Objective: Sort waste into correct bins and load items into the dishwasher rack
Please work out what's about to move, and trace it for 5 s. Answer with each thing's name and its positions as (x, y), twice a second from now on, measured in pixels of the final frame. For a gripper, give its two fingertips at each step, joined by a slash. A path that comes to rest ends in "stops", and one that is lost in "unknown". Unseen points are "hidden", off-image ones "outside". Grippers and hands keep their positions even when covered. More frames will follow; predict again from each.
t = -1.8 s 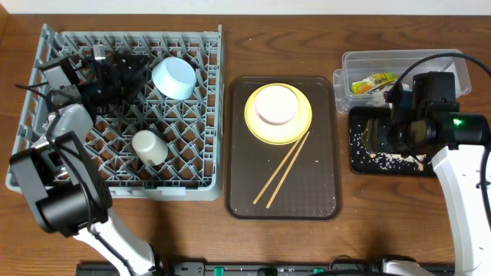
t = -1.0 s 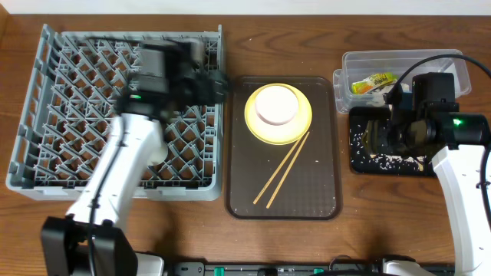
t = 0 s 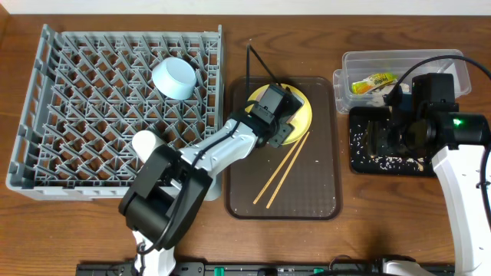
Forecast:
pink bowl: (276, 105) (261, 104) (229, 95) (199, 102) (185, 111) (177, 118) stops
robot's left gripper: (271, 116)/(286, 130) (277, 122)/(277, 123) (248, 97)/(249, 98) (200, 92)/(200, 92) (179, 95)/(179, 95) (162, 111)/(165, 99) (138, 114)/(151, 94) (164, 109)/(194, 102) (231, 138)/(262, 149) (253, 159)/(280, 174) (259, 166)/(269, 171)

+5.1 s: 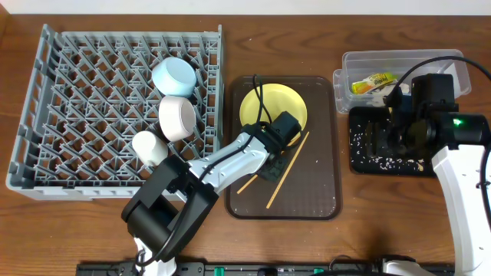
yellow plate: (273, 114) (262, 106) stops
wooden chopstick: (269, 165) (265, 166) (236, 130) (214, 110) (208, 117) (205, 120) stops
wooden chopstick: (288, 170) (288, 170) (288, 170) (288, 170) (288, 170) (288, 170) (288, 170) (290, 171) (302, 176) (302, 176) (298, 175)
robot's left gripper: (262, 168)/(266, 170) (258, 176)/(259, 177) (242, 134)/(243, 135) (207, 115)/(208, 116) (202, 121)/(212, 123) (205, 108)/(220, 111) (262, 141)/(275, 148) (286, 175)/(298, 185) (287, 177)/(293, 182) (283, 177)/(296, 186) (292, 180)/(305, 191)

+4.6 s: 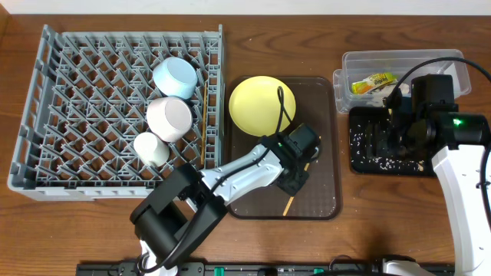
yellow plate: (262, 106) (262, 106) (262, 106) (262, 106) (262, 106) (262, 106) (262, 106) (262, 106) (262, 106) (259, 109) (253, 103)
wooden chopstick: (302, 176) (297, 175) (292, 174) (287, 173) (257, 147) (226, 121) (208, 105) stops
robot's left gripper: (284, 177)/(297, 187) (292, 180)/(305, 191) (293, 181)/(298, 185) (279, 177)/(280, 177) (233, 121)/(234, 122) (203, 109)/(205, 109) (200, 113)/(214, 114) (243, 105)/(257, 111) (264, 122)/(280, 134) (267, 135)/(272, 139) (287, 138)/(287, 138)

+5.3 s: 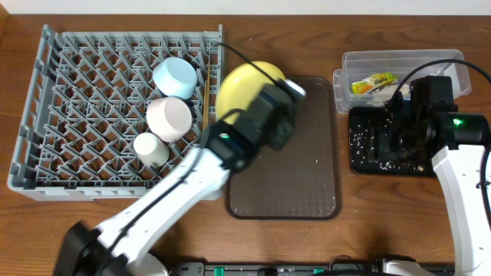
yellow plate: (251, 94) (230, 95) (214, 96) (213, 99) stops
robot's left gripper: (281, 114)/(282, 115) (238, 86)/(239, 86) (220, 84)/(222, 83) (191, 91)/(212, 83) (139, 132)/(174, 122) (131, 164)/(168, 154) (135, 171)/(176, 171) stops
robot's right gripper: (365, 149)/(395, 152) (365, 150)/(395, 153) (365, 150)/(395, 153) (364, 148)/(396, 151) (356, 114)/(390, 116) (348, 154)/(385, 159) (363, 158)/(405, 159) (365, 170)/(407, 171) (363, 180)/(404, 182) (359, 170)/(401, 166) (355, 158)/(397, 151)

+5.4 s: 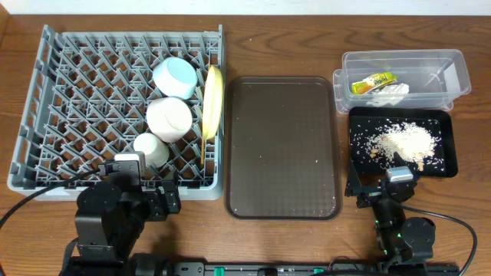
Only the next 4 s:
robot's left gripper: (133, 173)/(176, 172) (133, 173)/(176, 172) (133, 173)/(176, 172) (129, 180)/(172, 179) (138, 165)/(178, 164) (135, 159)/(174, 155) stops

